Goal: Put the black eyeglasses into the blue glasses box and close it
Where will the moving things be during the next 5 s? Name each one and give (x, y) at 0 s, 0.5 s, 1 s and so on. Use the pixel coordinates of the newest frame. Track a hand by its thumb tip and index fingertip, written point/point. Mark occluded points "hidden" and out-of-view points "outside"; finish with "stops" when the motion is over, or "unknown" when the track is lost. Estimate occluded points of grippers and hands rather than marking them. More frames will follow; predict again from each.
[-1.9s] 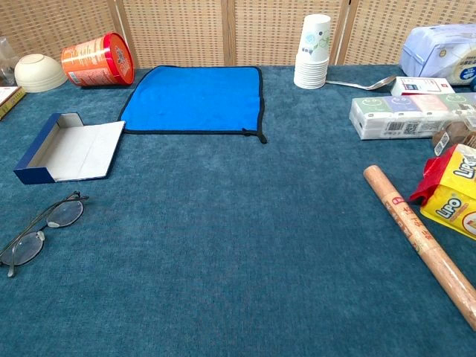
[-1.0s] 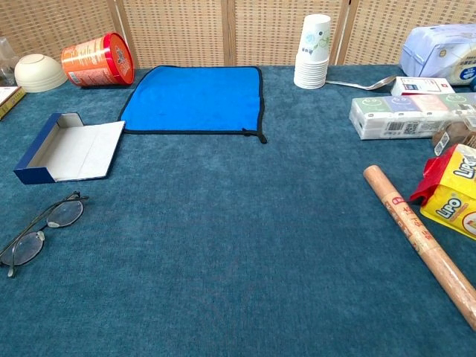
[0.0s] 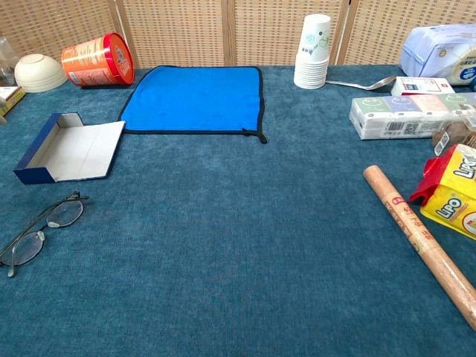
blue glasses box: (71, 149) (71, 149) (71, 149) (77, 150) (94, 157) (116, 166) (130, 177) (132, 187) stops
left robot hand: (0, 136)/(4, 103) (13, 138)/(19, 106) (31, 139)/(31, 111) (56, 141)/(54, 113) (93, 138)/(94, 105) (134, 137)/(139, 102) (163, 142)/(173, 103) (160, 143)/(179, 98) (112, 137)/(145, 91) (28, 204)/(73, 166) (8, 231)/(54, 199)

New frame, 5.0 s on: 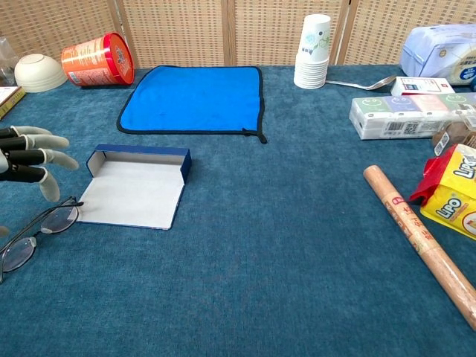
black eyeglasses: (36, 237) (36, 237) (36, 237) (50, 236) (62, 235) (63, 235) (63, 235) (65, 236) (93, 238) (110, 239) (110, 239)
left robot hand: (8, 231)/(54, 199) (1, 233)/(68, 180) (4, 238)/(74, 184) (23, 239)/(91, 188) (59, 243)/(124, 191) (45, 219)/(107, 169) (25, 231)/(92, 185) (46, 237)/(113, 196) (77, 240)/(138, 199) (86, 240)/(132, 208) (86, 241)/(105, 221)

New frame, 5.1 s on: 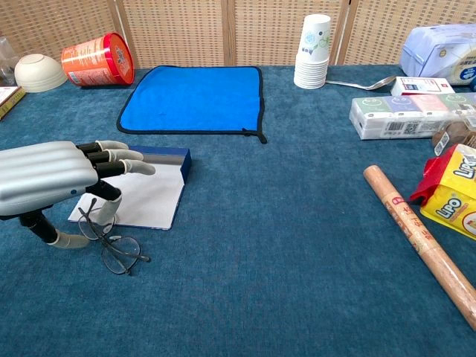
black eyeglasses: (110, 239) (110, 239) (110, 239) (111, 239) (113, 237) (116, 231) (114, 208) (117, 188) (126, 175) (135, 169) (137, 173)
left robot hand: (88, 241)/(101, 223) (95, 237)/(118, 216) (100, 242)/(106, 230) (98, 236)/(105, 217) (104, 236)/(128, 215) (114, 233)/(118, 222) (113, 210)/(104, 203) (116, 192)/(104, 185) (120, 179)/(117, 171) (131, 172)/(131, 165) (139, 173)/(146, 163)

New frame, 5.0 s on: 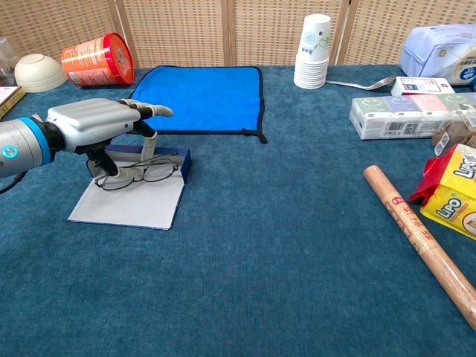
black eyeglasses: (137, 173) (136, 173) (139, 180) (138, 176) (138, 176) (138, 176) (137, 177) (137, 177) (137, 177) (139, 170) (143, 163)
left robot hand: (139, 173)/(146, 163) (134, 178)/(141, 167) (134, 177)/(143, 164) (132, 178)/(157, 126) (129, 169)/(157, 107) (126, 150)/(149, 89) (122, 164)/(144, 109) (130, 169)/(157, 109) (133, 175)/(164, 119) (143, 169)/(167, 115) (148, 161)/(170, 106)

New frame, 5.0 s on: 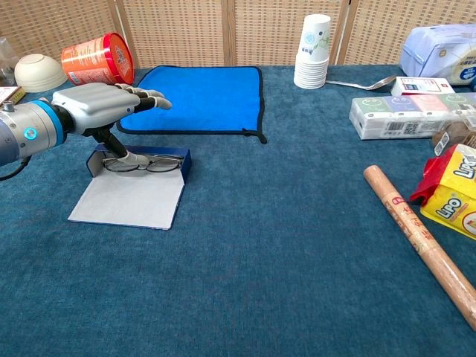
blue glasses box: (132, 187) (132, 187) (132, 187) (132, 187) (132, 191) (114, 210) (104, 224) (105, 235) (107, 243) (108, 255) (104, 271)
black eyeglasses: (143, 163) (142, 169) (142, 169) (142, 169) (141, 173) (125, 190) (115, 203) (114, 212) (119, 217) (122, 229) (118, 242)
left robot hand: (148, 161)/(170, 106) (136, 170)/(161, 115) (135, 174)/(164, 121) (141, 181)/(165, 135) (147, 193)/(171, 150) (126, 207)/(153, 163) (112, 220)/(140, 174) (109, 232)/(140, 183) (119, 241)/(151, 188) (126, 257)/(163, 201) (117, 274)/(160, 212)

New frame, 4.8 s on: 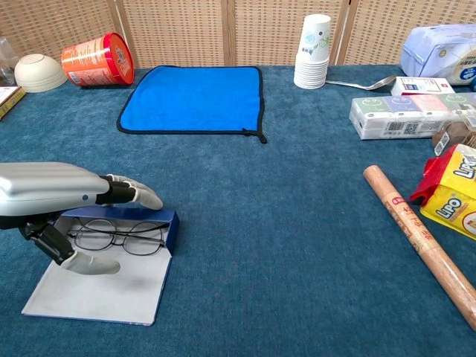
blue glasses box: (105, 265) (103, 280) (103, 283) (102, 286) (94, 291) (80, 297) (69, 304) (61, 313) (52, 325) (48, 331) (46, 333)
black eyeglasses: (119, 237) (117, 250) (117, 253) (119, 254) (114, 257) (101, 264) (90, 272) (82, 282) (70, 295) (63, 301) (61, 304)
left robot hand: (119, 268)/(161, 208) (113, 285)/(160, 219) (127, 263)/(165, 208) (142, 277)/(181, 221) (132, 292)/(175, 232) (114, 301)/(158, 239) (101, 307)/(147, 244) (91, 319)/(139, 251) (75, 332)/(126, 259) (66, 340)/(119, 263) (63, 331)/(116, 252)

